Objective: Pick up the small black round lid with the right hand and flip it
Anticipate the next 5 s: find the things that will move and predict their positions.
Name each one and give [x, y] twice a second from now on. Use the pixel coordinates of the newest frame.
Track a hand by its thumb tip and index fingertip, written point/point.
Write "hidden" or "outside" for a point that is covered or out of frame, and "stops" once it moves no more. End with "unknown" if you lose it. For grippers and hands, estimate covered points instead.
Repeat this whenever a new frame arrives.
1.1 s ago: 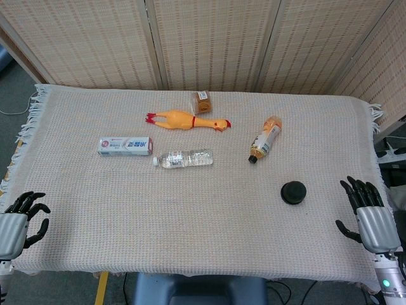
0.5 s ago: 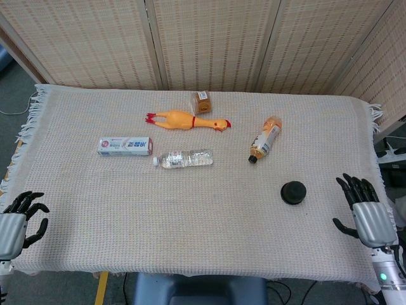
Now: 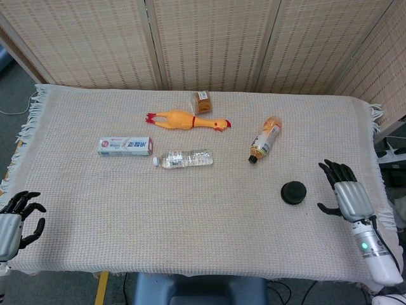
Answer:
black round dice cup lid: [294, 193] [294, 193] [294, 193] [293, 193] [295, 193] [293, 187] [296, 183] [305, 184] [302, 188] [287, 184] [297, 189]
black round base with white dice: [292, 193] [292, 193] [292, 193] [292, 193] [294, 193] [292, 187] [295, 183] [305, 184] [301, 188] [285, 184] [296, 190]
right robot hand: [318, 204]/[319, 164] [299, 206]/[294, 168] [290, 205]/[284, 170] [290, 204]/[284, 176] [291, 203]/[288, 179] [290, 199]/[288, 174] [294, 196]/[292, 169] [302, 197]/[301, 171] [297, 201]/[297, 175] [281, 198]/[280, 170] [294, 203]/[291, 176]

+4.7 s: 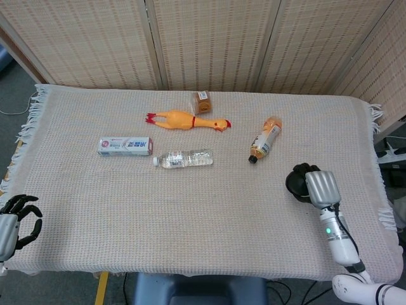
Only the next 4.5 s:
black round dice cup lid: [299, 182] [296, 194] [294, 200] [293, 198] [292, 196] [292, 196] [292, 194] [311, 205] [323, 211] [319, 213]
black round base with white dice: [298, 183] [294, 194] [293, 200] [292, 198] stops
right robot hand: [296, 196]/[294, 169] [293, 207]/[290, 181] [292, 212]/[287, 188] [293, 210]/[286, 182] [294, 208]/[287, 174] [292, 207]/[287, 182] [291, 205]/[288, 182] [309, 216]/[307, 193] [320, 222]/[318, 199] [321, 229]/[315, 192]

